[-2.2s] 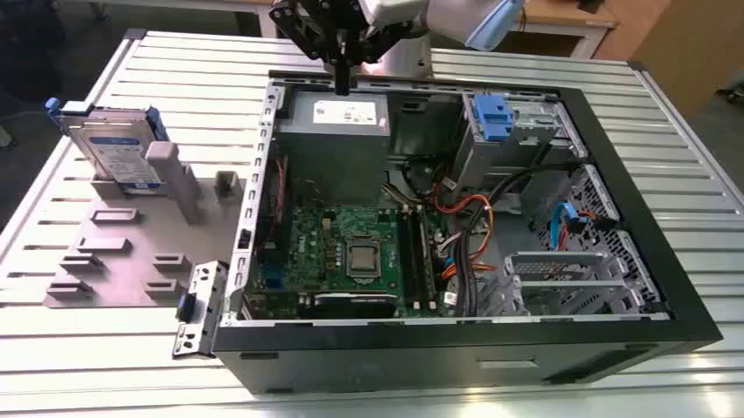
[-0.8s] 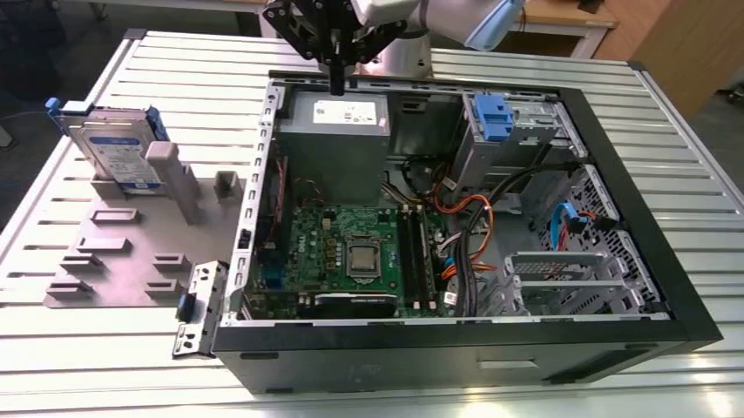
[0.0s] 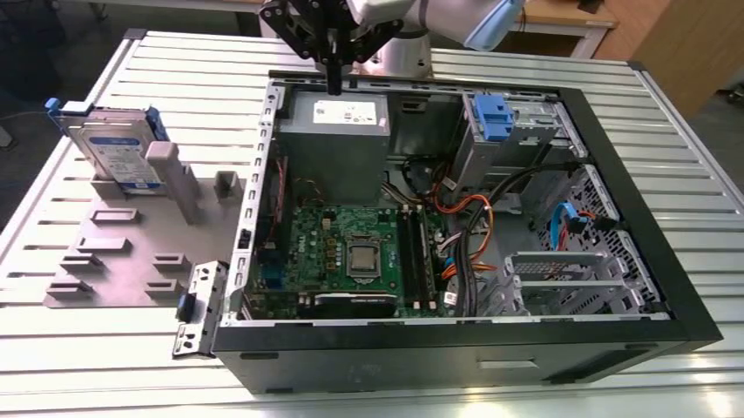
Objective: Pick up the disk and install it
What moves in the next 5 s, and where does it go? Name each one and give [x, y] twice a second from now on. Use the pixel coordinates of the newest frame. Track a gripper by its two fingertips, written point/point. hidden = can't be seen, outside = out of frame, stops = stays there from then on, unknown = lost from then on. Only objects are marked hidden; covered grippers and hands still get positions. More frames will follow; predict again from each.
gripper: [339, 91]/[338, 91] [335, 90]/[335, 90] [331, 89]/[330, 89] [325, 88]/[325, 88] [319, 88]/[318, 88] [318, 88]/[318, 88] [318, 88]/[317, 88] [314, 88]/[314, 87] [309, 87]/[309, 87] [304, 87]/[303, 87] [299, 87]/[298, 87]

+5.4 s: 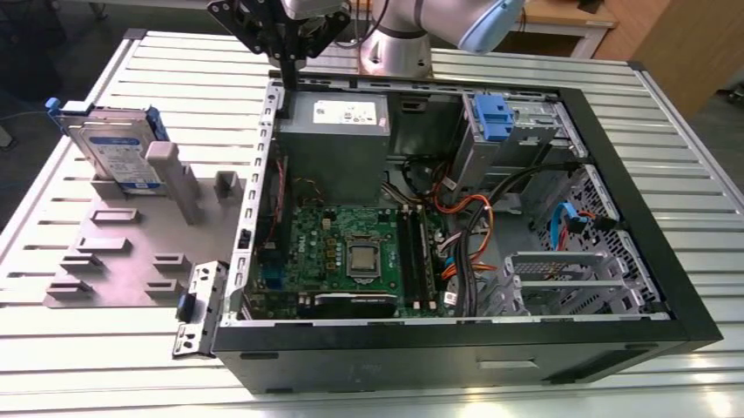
gripper: [296, 86]/[295, 86] [291, 85]/[291, 85] [286, 84]/[285, 84] [280, 84]/[280, 84] [275, 83]/[274, 83] [270, 83]/[269, 83] [266, 82]/[265, 82] [262, 82]/[262, 82] [258, 81]/[257, 81] [253, 80]/[253, 80] [248, 79]/[248, 79]

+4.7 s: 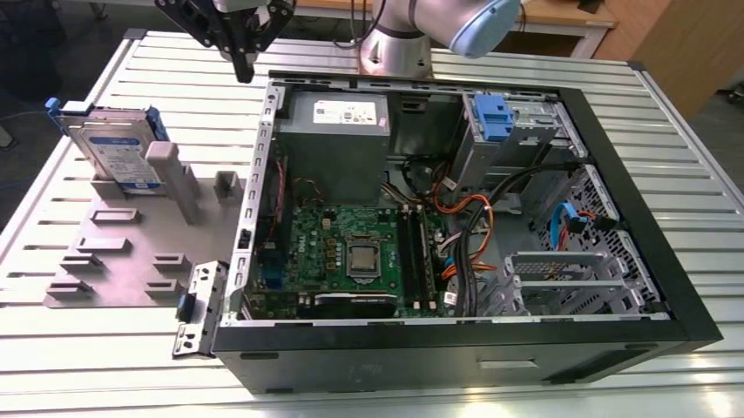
gripper: [251, 80]/[251, 80] [246, 79]/[245, 79] [239, 79]/[239, 79] [233, 79]/[232, 79] [226, 80]/[226, 79] [220, 80]/[219, 80] [213, 80]/[213, 80] [205, 81]/[205, 81] [197, 82]/[197, 82] [189, 83]/[189, 83] [182, 85]/[181, 84]

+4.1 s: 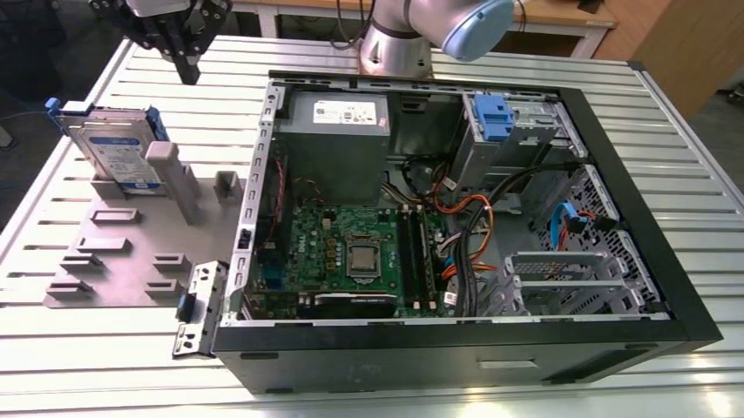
gripper: [196, 82]/[195, 82] [188, 83]/[187, 83] [180, 85]/[180, 85] [176, 86]/[176, 86] [176, 86]/[175, 86] [174, 87]/[174, 87] [173, 88]/[172, 88] [172, 90]/[171, 90] [170, 91]/[170, 91] [164, 93]/[163, 92] [155, 94]/[155, 94]

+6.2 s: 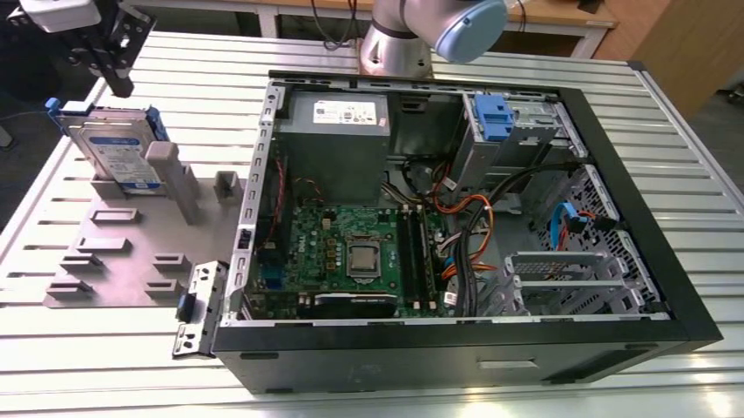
gripper: [130, 95]/[130, 95] [120, 97]/[120, 97] [114, 99]/[114, 99] [110, 100]/[110, 100] [107, 102]/[107, 102] stops

